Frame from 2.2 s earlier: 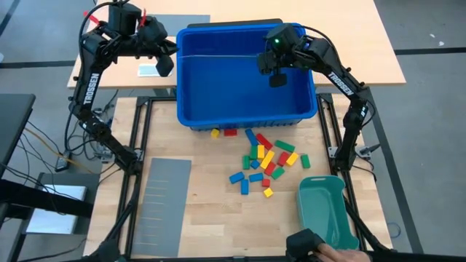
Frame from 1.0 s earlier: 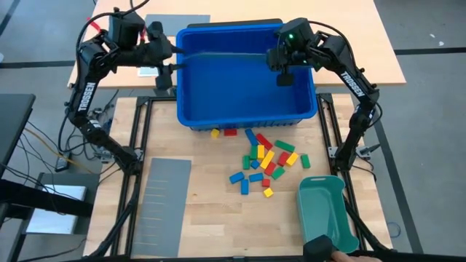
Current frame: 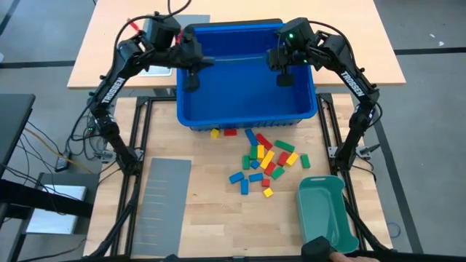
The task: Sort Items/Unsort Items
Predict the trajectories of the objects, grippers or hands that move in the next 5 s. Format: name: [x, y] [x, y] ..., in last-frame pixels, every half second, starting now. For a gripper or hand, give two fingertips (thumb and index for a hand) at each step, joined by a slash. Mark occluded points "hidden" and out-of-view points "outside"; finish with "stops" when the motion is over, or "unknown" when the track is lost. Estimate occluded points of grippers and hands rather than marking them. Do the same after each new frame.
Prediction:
gray slotted divider: [237, 59] [242, 48] [250, 36] [252, 45] [245, 41] [237, 42] [237, 46] [234, 48] [233, 50] [236, 61] [238, 68]
hand on the right: [329, 261]/[331, 253] [352, 261]/[357, 258] outside outside [348, 260]/[350, 253] [354, 256]/[356, 247] [349, 255]/[350, 247] [347, 260]/[351, 253] [351, 261]/[355, 254] [351, 260]/[356, 252] [348, 258]/[354, 249]
robot's left gripper: [213, 62]/[213, 64] [217, 49]/[217, 50] [215, 36]/[216, 36] [219, 45]/[219, 45] [207, 40]/[207, 40] [194, 41]/[194, 41] [194, 43]/[194, 43] [195, 44]/[195, 44] [189, 44]/[190, 48] [171, 39]/[176, 47] [164, 42]/[169, 50]
robot's right gripper: [270, 58]/[270, 58] [274, 46]/[275, 44] [292, 24]/[296, 17] [292, 36]/[295, 30] [283, 54]/[284, 48] [284, 55]/[288, 41] [281, 55]/[284, 41] [275, 56]/[276, 52] [278, 54]/[278, 54] [284, 56]/[284, 56] [287, 60]/[287, 60]

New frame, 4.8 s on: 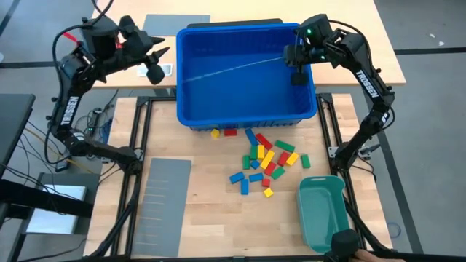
hand on the right: [350, 259]/[358, 251] [345, 256]/[349, 247] [346, 257]/[350, 248] [346, 258]/[352, 250] [346, 258]/[351, 250] [345, 257]/[349, 249] [339, 251]/[340, 242] [338, 249]/[340, 241] [340, 249]/[342, 240] [344, 253]/[346, 245] [345, 255]/[348, 247]
robot's left gripper: [164, 39]/[169, 47] [168, 46]/[172, 53] [171, 46]/[175, 53] [171, 46]/[175, 53] [171, 46]/[175, 53] [171, 46]/[175, 53] [173, 48]/[176, 55] [181, 52]/[184, 60] [185, 55]/[187, 63] [183, 52]/[186, 60] [181, 50]/[184, 58]

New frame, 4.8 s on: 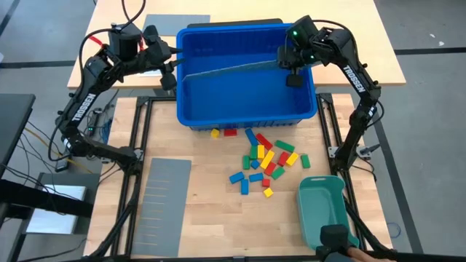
gray slotted divider: [237, 69] [237, 70] [237, 68] [237, 68] [237, 68] [237, 68] [236, 65] [235, 61] [235, 57] stops
hand on the left: outside outside outside outside outside outside outside [138, 261]/[133, 255] [137, 261]/[132, 254] [136, 261]/[130, 252] [133, 259]/[127, 245]
robot's left gripper: [182, 50]/[185, 58] [182, 52]/[185, 59] [186, 62]/[188, 70] [184, 63]/[186, 71] [192, 65]/[193, 74] [188, 64]/[189, 73] [194, 61]/[196, 69] [201, 61]/[201, 62] [199, 56]/[199, 57] [199, 59]/[199, 59] [194, 58]/[194, 58]
robot's right gripper: [285, 63]/[285, 63] [284, 64]/[284, 64] [285, 64]/[285, 64] [285, 63]/[285, 63] [285, 63]/[285, 63] [285, 63]/[285, 63] [285, 63]/[285, 63] [284, 61]/[284, 61] [284, 55]/[284, 55] [288, 52]/[288, 52] [285, 55]/[285, 55]

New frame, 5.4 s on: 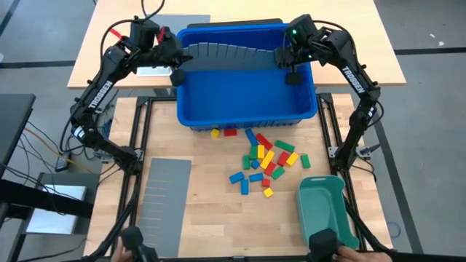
hand on the left: [132, 254]/[122, 237] [135, 250]/[125, 234] [137, 247]/[128, 230] [137, 246]/[127, 230] [137, 246]/[127, 230] [139, 243]/[130, 228] [139, 241]/[131, 226] [140, 239]/[131, 225] [138, 238]/[129, 223] stops
hand on the right: [336, 257]/[339, 248] [335, 256]/[337, 248] [333, 256]/[335, 247] [329, 257]/[332, 249] [327, 258]/[329, 250] [327, 257]/[329, 248] [326, 254]/[329, 245] [325, 251]/[328, 242] [324, 252]/[326, 243] stops

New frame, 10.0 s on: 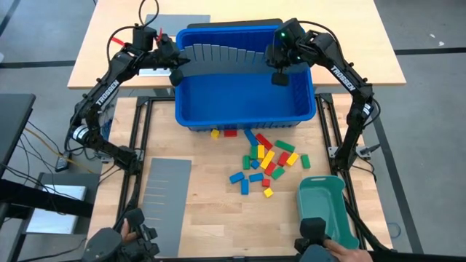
gray slotted divider: [242, 60] [242, 63] [242, 64] [242, 66] [242, 66] [241, 67] [241, 69] [241, 71] [241, 71] [241, 71] [241, 77]
hand on the left: [136, 234]/[126, 220] [137, 237]/[127, 222] [136, 236]/[125, 222] [135, 236]/[122, 223] [130, 237]/[116, 227] [118, 242]/[103, 235] [96, 251]/[81, 248] [109, 257]/[98, 247] [154, 255]/[145, 237] [175, 245]/[166, 228] [183, 235]/[175, 220]
hand on the right: [325, 250]/[325, 240] [325, 250]/[325, 239] [321, 247]/[324, 237] [317, 245]/[325, 235] [317, 245]/[326, 234] [311, 249]/[320, 239] [308, 252]/[317, 241] [308, 252]/[314, 242] [298, 250]/[301, 241] stops
robot's left gripper: [187, 60]/[187, 60] [187, 63]/[187, 63] [185, 67]/[186, 69] [184, 64]/[186, 69] [181, 64]/[184, 71] [175, 62]/[178, 69] [163, 54]/[167, 61] [175, 46]/[178, 53] [206, 53]/[206, 53] [215, 54]/[215, 54] [219, 58]/[219, 58]
robot's right gripper: [271, 62]/[271, 62] [270, 64]/[270, 64] [269, 62]/[270, 60] [268, 63]/[269, 55] [267, 63]/[269, 54] [257, 54]/[259, 45] [255, 54]/[257, 46] [256, 50]/[257, 49] [248, 47]/[248, 47] [252, 49]/[252, 49] [258, 56]/[258, 56]

